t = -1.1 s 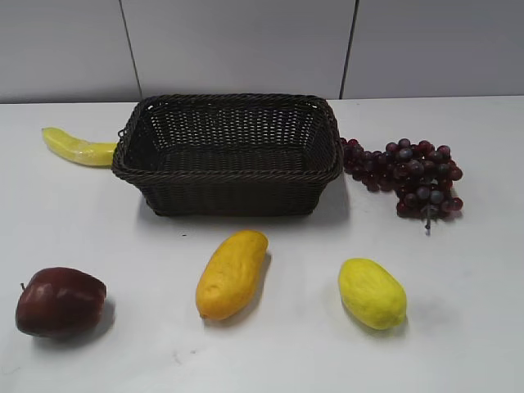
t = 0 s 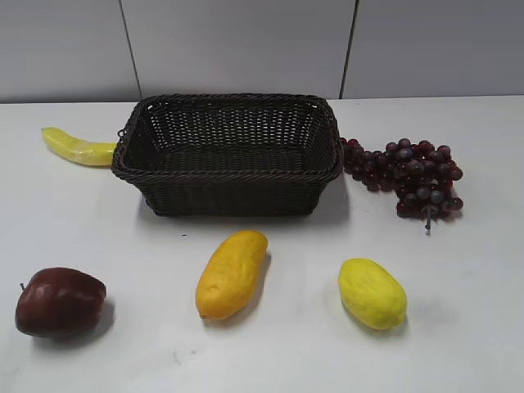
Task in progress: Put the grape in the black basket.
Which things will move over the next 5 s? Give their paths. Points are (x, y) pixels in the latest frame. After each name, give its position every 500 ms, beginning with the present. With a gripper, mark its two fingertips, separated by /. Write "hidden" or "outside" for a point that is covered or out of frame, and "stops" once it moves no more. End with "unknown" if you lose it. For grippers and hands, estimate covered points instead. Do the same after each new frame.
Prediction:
bunch of dark red grapes: (409, 174) (409, 174) (409, 174) (409, 173) (409, 173) (411, 168) (430, 132) (420, 80) (322, 68) (260, 91) (261, 150)
robot's right gripper: outside outside (499, 139)/outside (448, 161)/(491, 164) (431, 177)/(468, 179) (446, 177)/(454, 176) (472, 106)/(481, 105) outside outside (277, 43)/(285, 42) (260, 111)/(291, 106)

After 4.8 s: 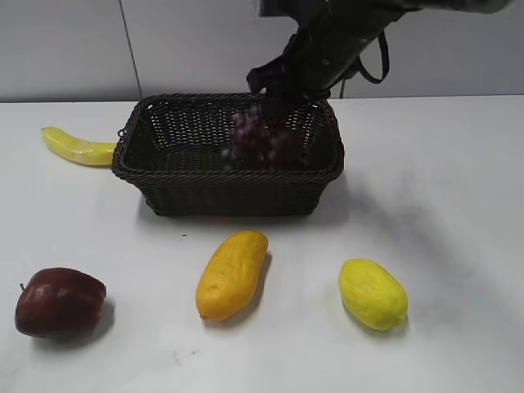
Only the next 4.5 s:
robot's right gripper: (270, 110)/(283, 107) (269, 93)/(310, 82) (387, 74)/(428, 69) (470, 86)/(515, 85) (522, 159)/outside outside outside outside outside outside

